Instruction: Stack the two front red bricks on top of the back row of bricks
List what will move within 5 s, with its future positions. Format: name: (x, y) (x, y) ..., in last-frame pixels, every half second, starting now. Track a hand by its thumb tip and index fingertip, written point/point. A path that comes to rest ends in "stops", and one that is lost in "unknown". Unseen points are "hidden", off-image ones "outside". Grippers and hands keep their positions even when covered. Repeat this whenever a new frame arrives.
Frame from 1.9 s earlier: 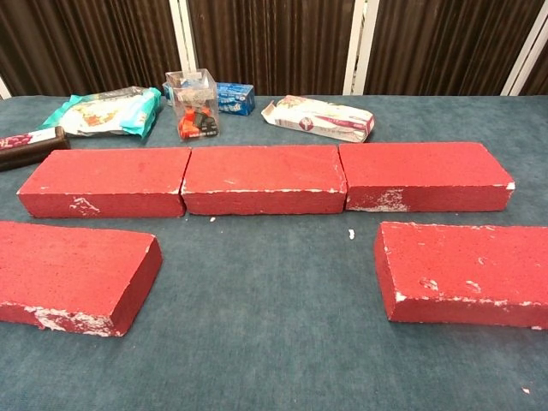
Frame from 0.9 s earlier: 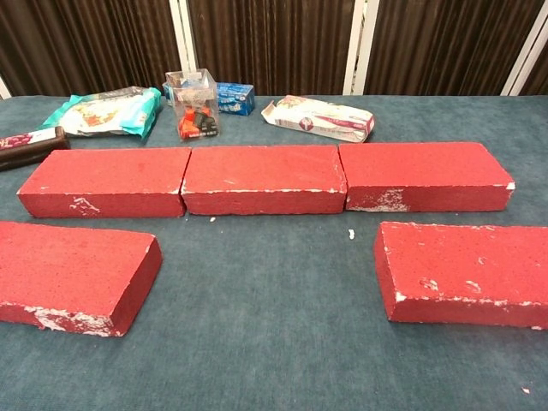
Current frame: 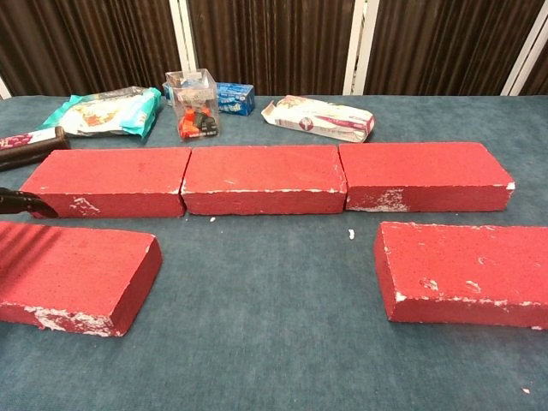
red brick with large white patch: (31, 273) (31, 273) (31, 273) (31, 273) (31, 273) (31, 271) (23, 258) (8, 240) (56, 164) (156, 144) (197, 132)
left robot hand: (0, 300)/(56, 216) (0, 307)/(77, 222) (2, 309)/(86, 222) (3, 310)/(88, 223) (3, 310)/(86, 224) (4, 307)/(85, 225) (3, 293)/(71, 213) (0, 274)/(51, 193) (41, 189)/(88, 120) (142, 162)/(180, 105) (186, 147)/(212, 96)

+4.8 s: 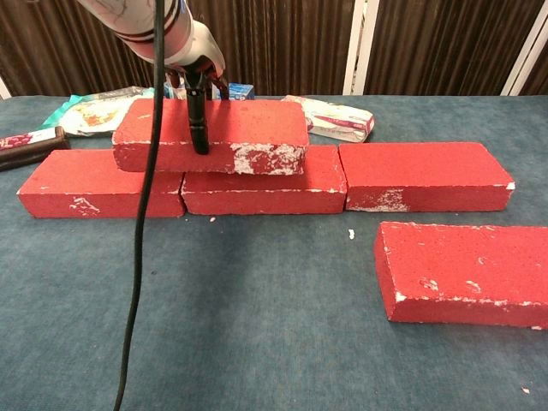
red brick with large white patch: (211, 136) (175, 125) (161, 147) (164, 153) (165, 156) (165, 157) (167, 158) (171, 158) stops
left robot hand: (202, 152)/(226, 100) (163, 140)/(191, 91) (151, 162)/(179, 113) (153, 169)/(182, 119) (154, 171)/(183, 123) (154, 172)/(183, 124) (156, 174)/(184, 125) (161, 174)/(186, 125) (161, 172)/(187, 124) stops

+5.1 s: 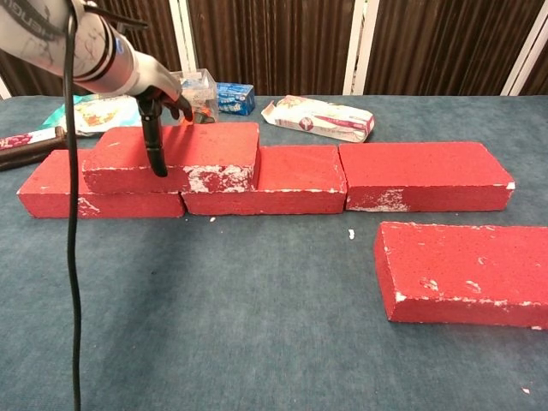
left robot hand: (162, 176)/(189, 120) (173, 117)/(208, 45) (91, 60)/(93, 0) outside outside outside outside outside outside outside outside
right robot hand: outside outside outside outside outside (546, 287)/(527, 182) (546, 306)/(485, 200) (538, 317)/(466, 211) (528, 320)/(459, 217) (519, 322)/(451, 219) (510, 314)/(445, 209)

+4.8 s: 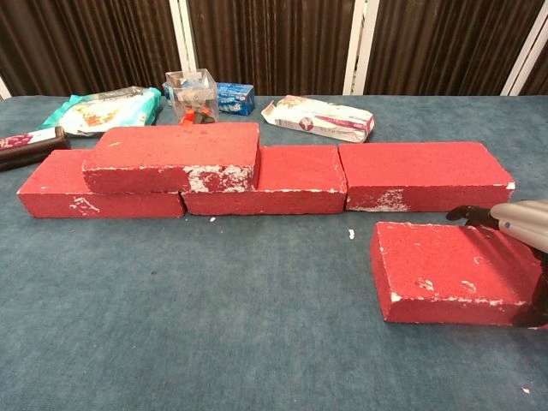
red brick with small white chips: (494, 275) (486, 257) (457, 171) (407, 121) (373, 140) (365, 145) (351, 150) (346, 152) (345, 152) stops
right robot hand: (515, 321)/(448, 218) (503, 303)/(440, 197) (467, 213)/(416, 120) (416, 152)/(383, 75) (384, 168)/(347, 103) (375, 172)/(340, 109) (362, 177)/(329, 114) (357, 179)/(325, 116) (357, 178)/(324, 116) stops

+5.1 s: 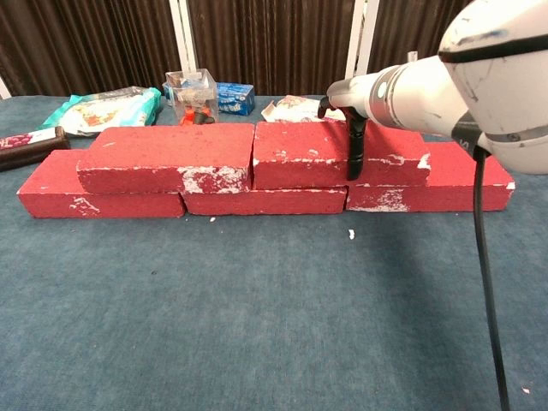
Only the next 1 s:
right robot hand: (352, 178)/(320, 116) (343, 173)/(311, 104) (427, 148)/(380, 34)

